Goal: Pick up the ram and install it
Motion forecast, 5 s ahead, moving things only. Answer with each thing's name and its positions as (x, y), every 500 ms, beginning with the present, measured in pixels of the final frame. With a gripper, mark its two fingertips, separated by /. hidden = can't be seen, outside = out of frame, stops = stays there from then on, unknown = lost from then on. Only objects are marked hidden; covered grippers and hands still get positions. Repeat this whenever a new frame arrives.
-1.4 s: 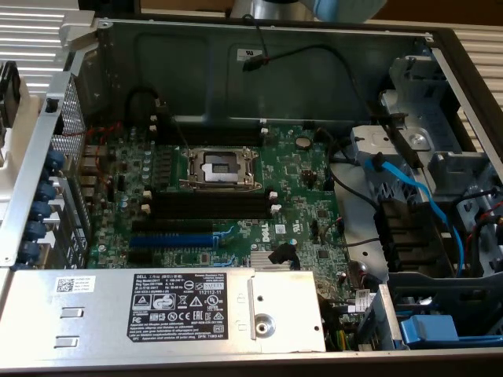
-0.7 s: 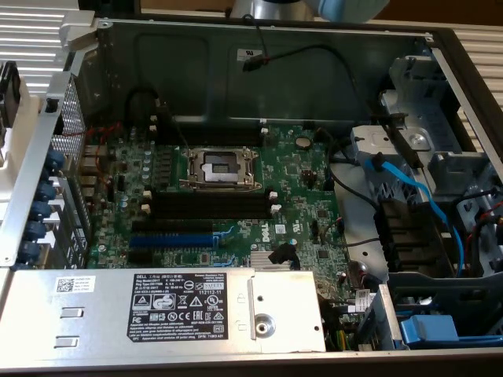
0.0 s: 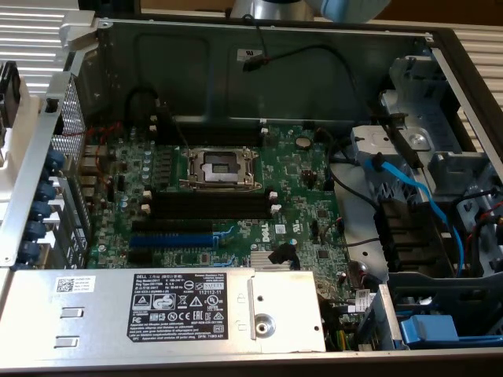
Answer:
green RAM stick: hidden (2, 17) (4, 16) (7, 13) (13, 13) (29, 14) (52, 16) (75, 18) (99, 20) (130, 22) (160, 23)
gripper: outside outside outside outside outside (8, 2)/(7, 3) (36, 4)/(36, 5) (66, 6)/(66, 7) (97, 8)/(96, 9) (128, 10)/(128, 11) (160, 11)/(160, 12)

